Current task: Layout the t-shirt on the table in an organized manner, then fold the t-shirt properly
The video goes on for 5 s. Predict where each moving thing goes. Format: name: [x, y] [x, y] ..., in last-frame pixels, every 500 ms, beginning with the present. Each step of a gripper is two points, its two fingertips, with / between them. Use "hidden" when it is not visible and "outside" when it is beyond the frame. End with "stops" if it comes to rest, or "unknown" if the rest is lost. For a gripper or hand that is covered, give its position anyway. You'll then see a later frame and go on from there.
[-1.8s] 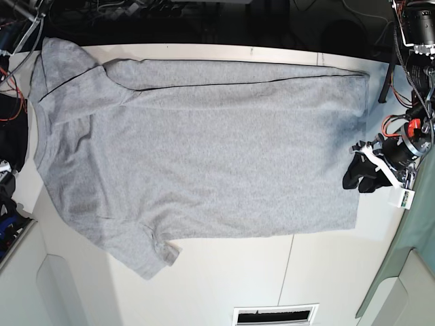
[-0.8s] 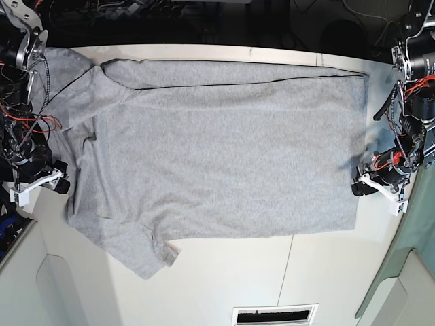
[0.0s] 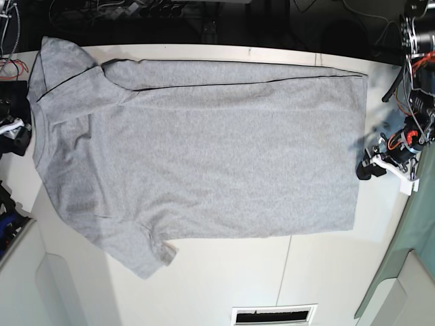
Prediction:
grey t-shirt: [190, 152] [190, 152] [190, 152] [190, 152] [192, 152] [192, 152] [192, 143] [190, 129] stops
robot's left gripper: [367, 174]/[354, 177] [353, 139]/[339, 137] [359, 157]/[344, 156] [368, 173]/[352, 175] [364, 186]/[349, 191] [346, 188]/[344, 188] [359, 182]/[357, 181] [357, 150]/[354, 150] [355, 158]/[344, 155] [360, 179]/[345, 175] [374, 179]/[357, 178]
robot's right gripper: [18, 129]/[4, 123] outside [3, 200]/outside [42, 207]/[26, 200] [64, 190]/[49, 185] [68, 191]/[67, 191] [44, 171]/[43, 171] [32, 152]/[20, 149] [31, 224]/[16, 218] [95, 200]/[80, 198] [105, 201]/[90, 199]

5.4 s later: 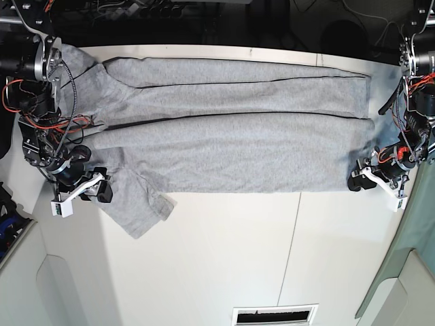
grey t-shirt: [192, 128] [191, 128] [189, 106] [183, 98] [182, 96] [181, 94] [182, 94] [188, 95] [200, 101] [211, 117] [198, 114]
robot's left gripper: [359, 184]/[344, 186] [357, 181]/[356, 181] [362, 159]/[361, 159] [357, 120]/[351, 118] [388, 147]/[375, 149] [366, 125]/[352, 128] [360, 111]/[346, 114] [320, 104]/[317, 104] [343, 144]/[341, 144] [336, 169]/[333, 168] [252, 145]/[230, 131]
robot's right gripper: [108, 201]/[93, 199] [88, 198]/[88, 198] [42, 161]/[41, 161] [56, 110]/[55, 110] [69, 123]/[48, 123] [70, 116]/[70, 116] [77, 99]/[76, 99] [80, 107]/[80, 107] [72, 134]/[72, 134] [70, 158]/[70, 158] [73, 139]/[59, 134]

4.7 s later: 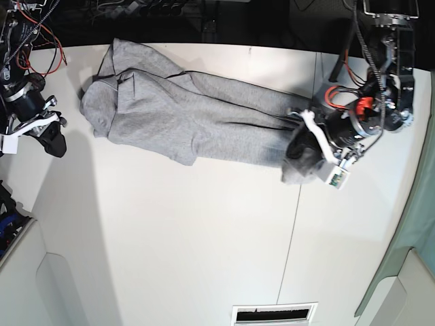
grey t-shirt: [195, 114] [199, 114] [206, 115] [204, 120] [133, 134] [172, 136] [178, 117] [176, 116] [188, 127] [197, 132] [198, 131]
robot's left gripper: [286, 157]/[282, 155] [239, 145]/[217, 131] [210, 146]/[189, 132] [298, 172]/[278, 167] [329, 143]/[308, 137] [315, 137]/[295, 132] [298, 143]/[288, 139] [179, 91]/[178, 90] [232, 148]/[231, 148] [216, 163]/[215, 163] [282, 94]/[281, 93]
robot's right gripper: [60, 160]/[60, 160] [76, 120]/[63, 115] [115, 103]/[102, 98] [120, 120]/[118, 119] [35, 153]/[34, 152] [152, 142]/[150, 142] [209, 157]/[185, 169] [168, 206]/[168, 206] [152, 166]/[152, 166] [150, 138]/[150, 138] [87, 126]/[87, 126]

